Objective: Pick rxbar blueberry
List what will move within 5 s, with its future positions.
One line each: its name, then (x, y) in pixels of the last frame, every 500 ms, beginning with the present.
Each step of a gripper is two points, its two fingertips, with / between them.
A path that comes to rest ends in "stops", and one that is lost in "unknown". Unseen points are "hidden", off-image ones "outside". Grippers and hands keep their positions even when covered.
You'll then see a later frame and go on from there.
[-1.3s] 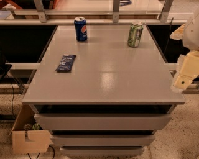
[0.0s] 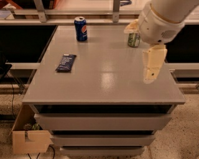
robot gripper: (148, 82)/(125, 31) (129, 77)/(100, 32) (114, 76)/(79, 36) (102, 74)/(65, 41) (97, 72)/(59, 41) (92, 69)/(52, 42) (90, 62)/(48, 41) (89, 60)/(48, 45) (87, 61)/(48, 50) (85, 63)/(49, 55) (82, 65)/(51, 59)

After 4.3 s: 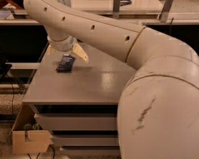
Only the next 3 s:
dark blue rxbar blueberry: (66, 63) (66, 63) (66, 63) (67, 63) (68, 60) (67, 54) (66, 46)
robot gripper: (86, 62)/(48, 53) (83, 64)/(50, 58) (79, 65)/(55, 60) (74, 64)/(60, 60) (73, 61)/(62, 57) (73, 55)/(61, 52) (72, 46)/(59, 43)

